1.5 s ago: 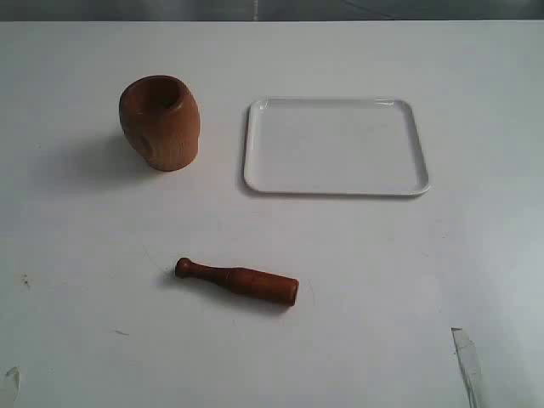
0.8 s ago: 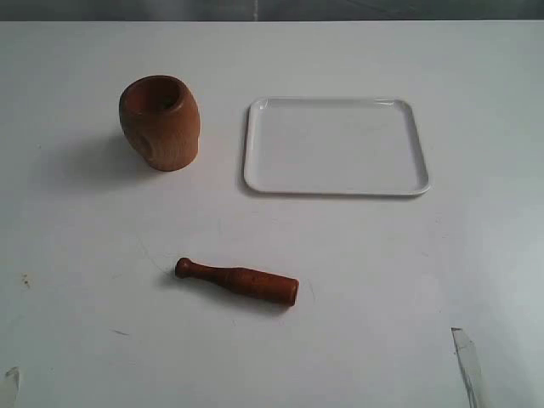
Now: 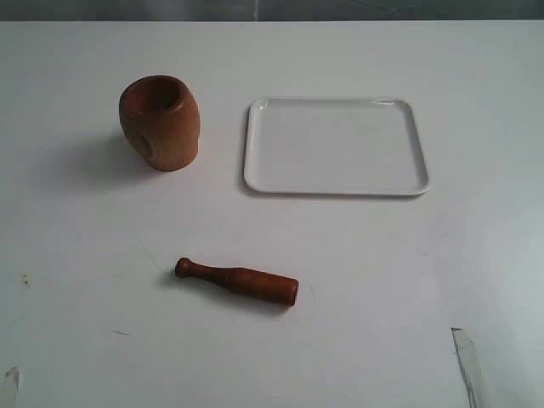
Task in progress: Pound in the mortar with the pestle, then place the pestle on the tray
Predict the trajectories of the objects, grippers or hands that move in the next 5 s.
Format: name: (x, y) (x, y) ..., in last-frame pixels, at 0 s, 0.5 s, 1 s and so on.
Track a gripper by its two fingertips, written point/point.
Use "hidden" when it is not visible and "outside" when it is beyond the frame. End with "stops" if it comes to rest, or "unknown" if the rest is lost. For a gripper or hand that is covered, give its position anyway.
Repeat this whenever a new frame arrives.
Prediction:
brown wooden pestle: (238, 281) (238, 281) (238, 281) (238, 281) (238, 281) (238, 281) (238, 281) (238, 281) (230, 260) (177, 171) (145, 59)
robot's right gripper: outside outside outside (404, 41)/(404, 41) (213, 167)/(213, 167) (185, 292)/(196, 244) (191, 289)/(203, 249) (196, 288)/(204, 257) (202, 283)/(206, 267) (110, 146)/(117, 128) outside

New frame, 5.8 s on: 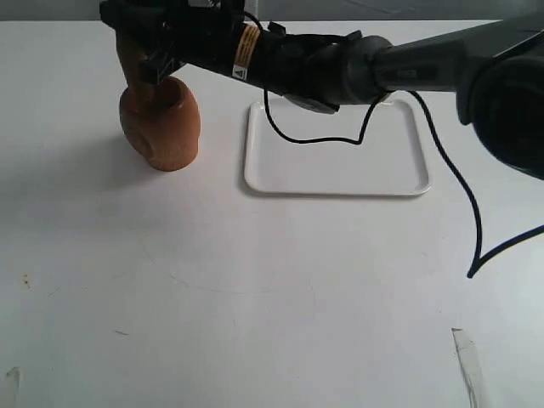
brown wooden pestle: (133, 51) (137, 56) (141, 62) (139, 57) (134, 39) (136, 62) (132, 61) (134, 63) (136, 66) (180, 23) (258, 31)
robot's right gripper: (101, 11)/(111, 2) (114, 49)/(123, 41) (111, 30)/(121, 21) (114, 42)/(124, 32) (105, 21)/(114, 11) (95, 8)/outside (103, 50)/(111, 41) (92, 18)/(101, 8) (105, 50)/(114, 41) outside (224, 7)/outside

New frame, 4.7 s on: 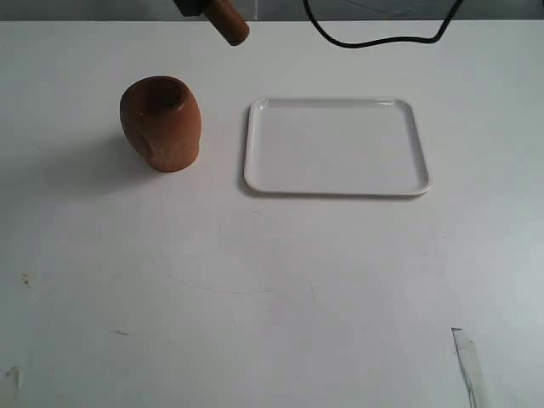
brown wooden pestle: (202, 2) (269, 30) (314, 24) (384, 9) (443, 39) (338, 146) (332, 147) (330, 151) (328, 156) stops
robot's right gripper: outside (261, 29)/(270, 20) outside (297, 2)/outside (398, 46)/(408, 33) (305, 152)/(307, 140) (298, 153)/(302, 131) (297, 112)/(299, 101) (329, 27)/(329, 27) (448, 7)/(448, 7) (501, 176)/(501, 176)

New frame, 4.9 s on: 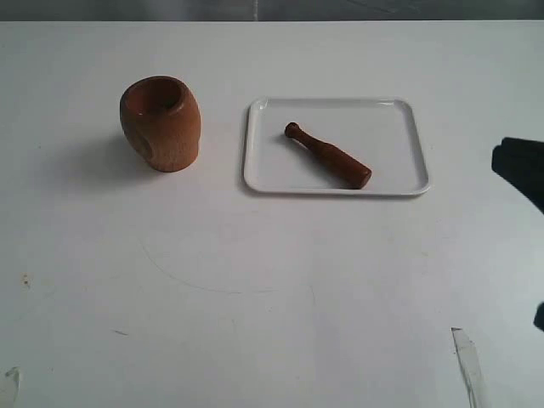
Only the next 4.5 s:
robot's right gripper: (500, 158)/(500, 158) (502, 185)/(502, 185) (506, 247)/(506, 247) outside outside outside outside outside stops

